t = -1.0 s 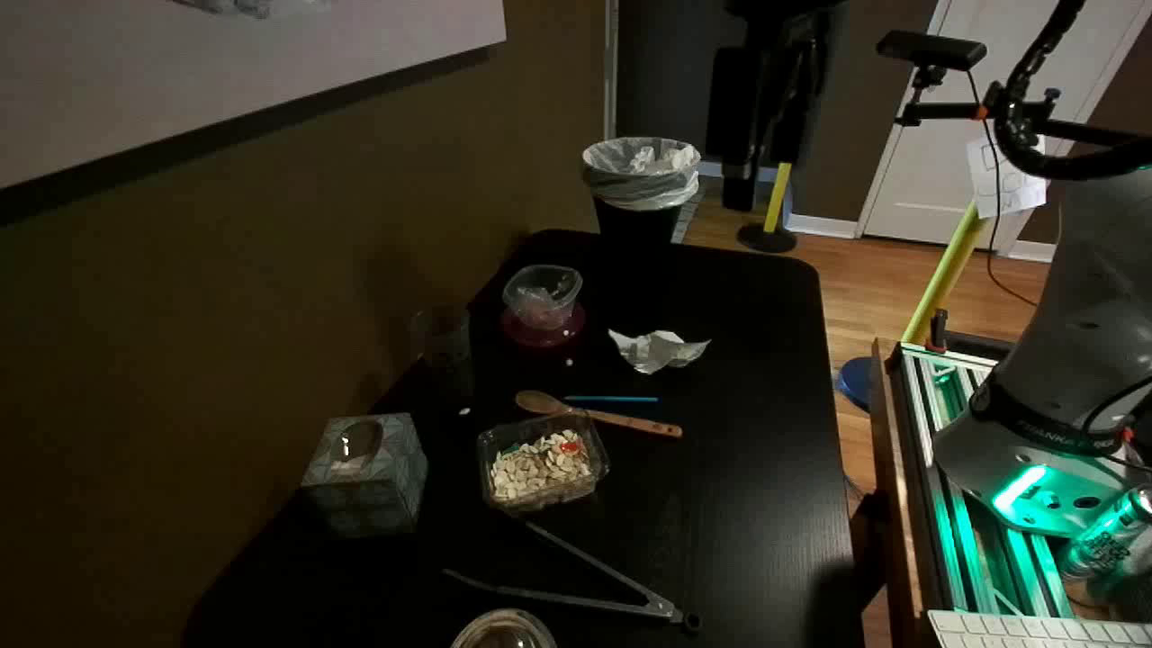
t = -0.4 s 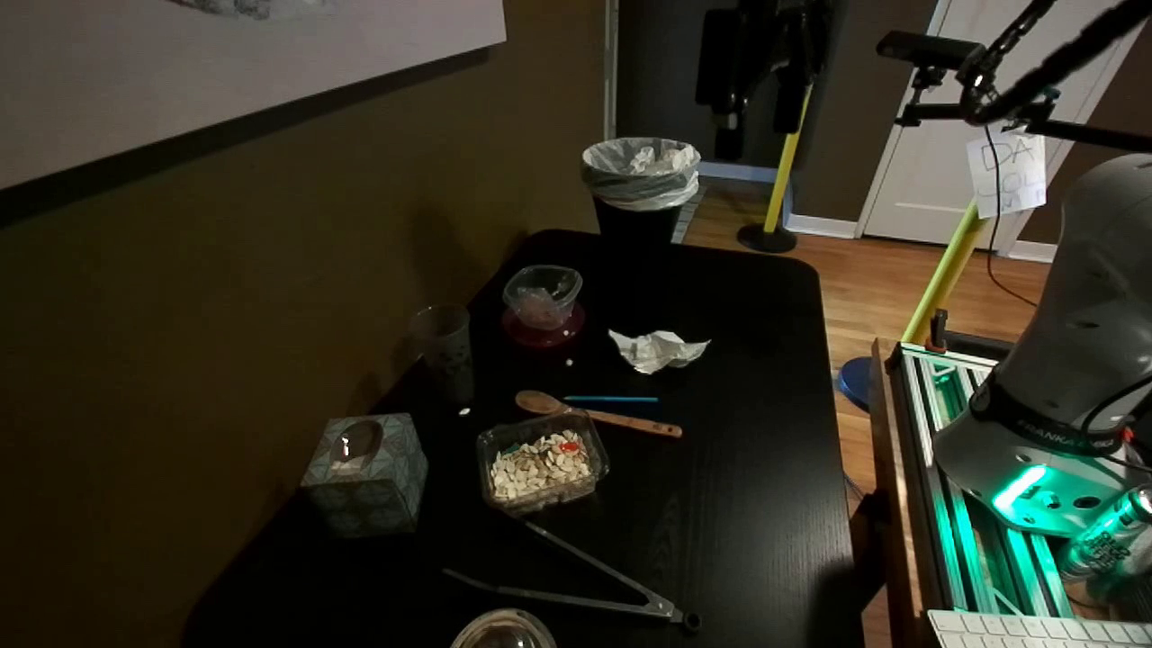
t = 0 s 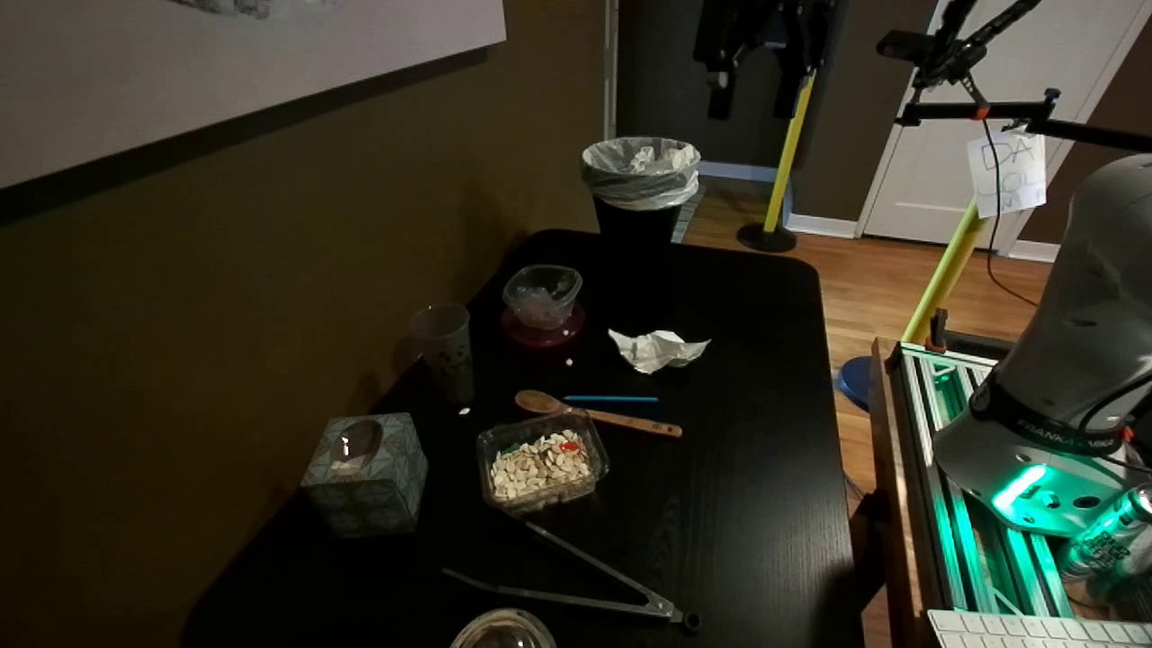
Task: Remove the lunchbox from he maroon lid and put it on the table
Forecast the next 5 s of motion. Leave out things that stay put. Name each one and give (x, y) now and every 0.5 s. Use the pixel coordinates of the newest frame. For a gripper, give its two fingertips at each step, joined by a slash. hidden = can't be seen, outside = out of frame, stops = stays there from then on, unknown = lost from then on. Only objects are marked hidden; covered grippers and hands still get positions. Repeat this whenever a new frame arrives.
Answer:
gripper: (780, 118)/(721, 121) (776, 121)/(715, 117) (749, 114)/(684, 107) (713, 109)/(656, 101) (702, 110)/(646, 102) (700, 110)/(645, 101) (655, 146)/(606, 143) (636, 168)/(590, 167) (625, 195)/(580, 191) (611, 255)/(570, 250) (609, 276)/(570, 271)

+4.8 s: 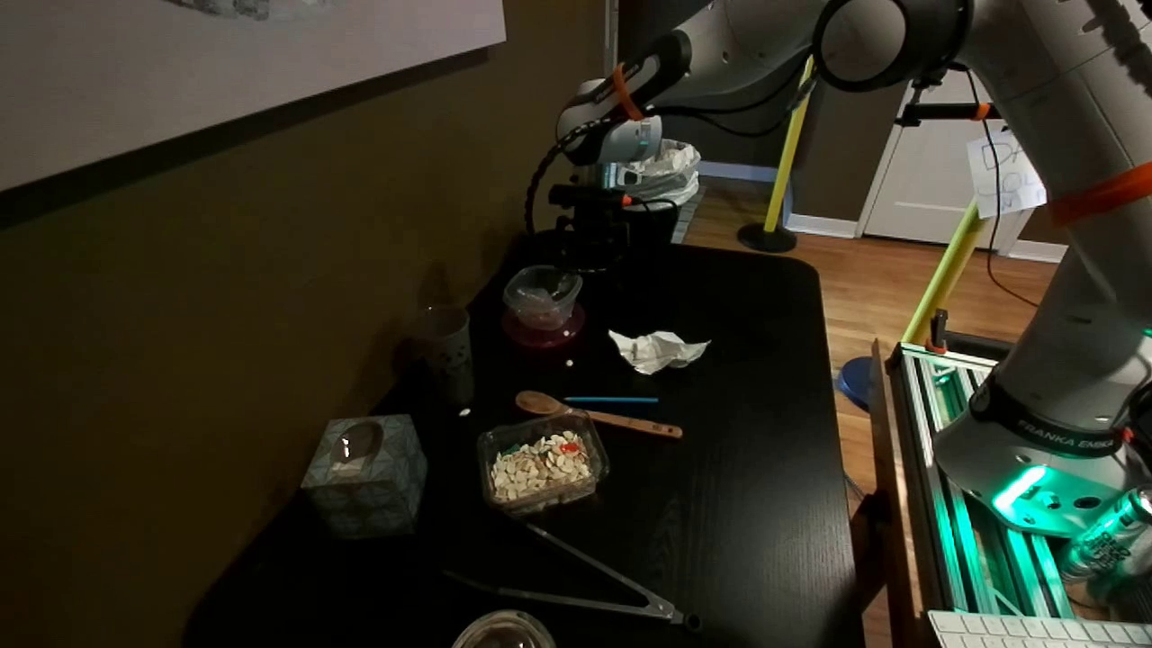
clear plastic lunchbox: (542, 297) (542, 297) (542, 297) (542, 297) (540, 296) (538, 295) (535, 294) (541, 291) (557, 292) (593, 299) (618, 294)
gripper: (613, 271)/(573, 266) (606, 276)/(567, 271) (605, 278)/(565, 272) (601, 283)/(563, 278) (585, 292)/(565, 289) (573, 293)/(570, 292) (570, 285)/(567, 285) (569, 274)/(566, 274) (595, 283)/(592, 283) (631, 301)/(628, 300) (651, 296)/(649, 295)

